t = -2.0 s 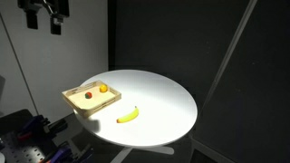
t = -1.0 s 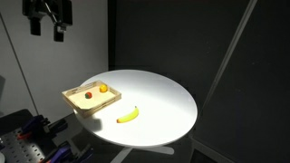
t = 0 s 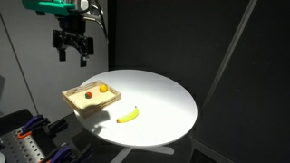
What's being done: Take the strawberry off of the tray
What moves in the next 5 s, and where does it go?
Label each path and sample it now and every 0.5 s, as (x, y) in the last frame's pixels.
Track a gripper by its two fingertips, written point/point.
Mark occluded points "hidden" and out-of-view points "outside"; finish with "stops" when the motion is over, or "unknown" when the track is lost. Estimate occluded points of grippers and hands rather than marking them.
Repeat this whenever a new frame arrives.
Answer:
gripper: (82, 67)/(63, 62) (89, 75)/(72, 70) (90, 81)/(75, 77) (91, 84)/(79, 80) (92, 85)/(83, 79) (92, 85)/(83, 79) (93, 86)/(84, 80) (95, 92)/(86, 86) (94, 91)/(85, 86) (92, 91)/(84, 86) (91, 92)/(83, 88)

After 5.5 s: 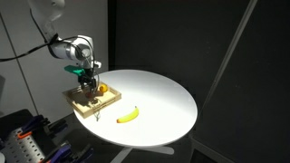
red strawberry: (88, 95) (89, 95) (89, 95) (89, 95) (90, 95) (90, 95) (90, 94) (93, 90) (98, 91) (104, 91) (110, 93)
gripper: (92, 93)/(83, 90) (91, 94)/(82, 91) (91, 95)/(82, 93) (93, 95)/(83, 92) (94, 95)/(84, 93) (93, 97)/(87, 95) (93, 96)/(88, 95) (96, 91)/(91, 90) (101, 90)/(96, 88) (107, 91)/(102, 89) (113, 95)/(109, 92)

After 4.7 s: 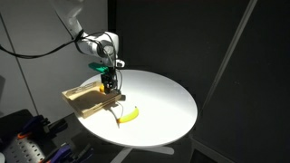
red strawberry: (106, 91) (113, 94) (119, 99) (121, 102) (123, 105) (124, 107) (125, 108) (124, 110) stops
gripper: (110, 93)/(106, 91) (116, 96)/(112, 94) (121, 101)/(117, 97) (123, 105)/(119, 101) (124, 107)/(120, 104) (124, 109)/(121, 106) (125, 110)/(121, 107) (125, 110)/(120, 105) (124, 109)/(117, 103) (119, 103)/(112, 97) (110, 96)/(102, 91)

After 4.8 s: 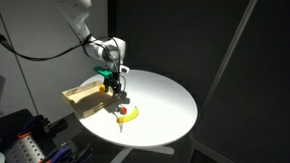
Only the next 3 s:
gripper: (114, 98)/(107, 93) (105, 92)/(96, 88) (98, 88)/(89, 84) (93, 82)/(84, 78) (90, 76)/(80, 72) (87, 72)/(77, 68) (84, 72)/(74, 68)

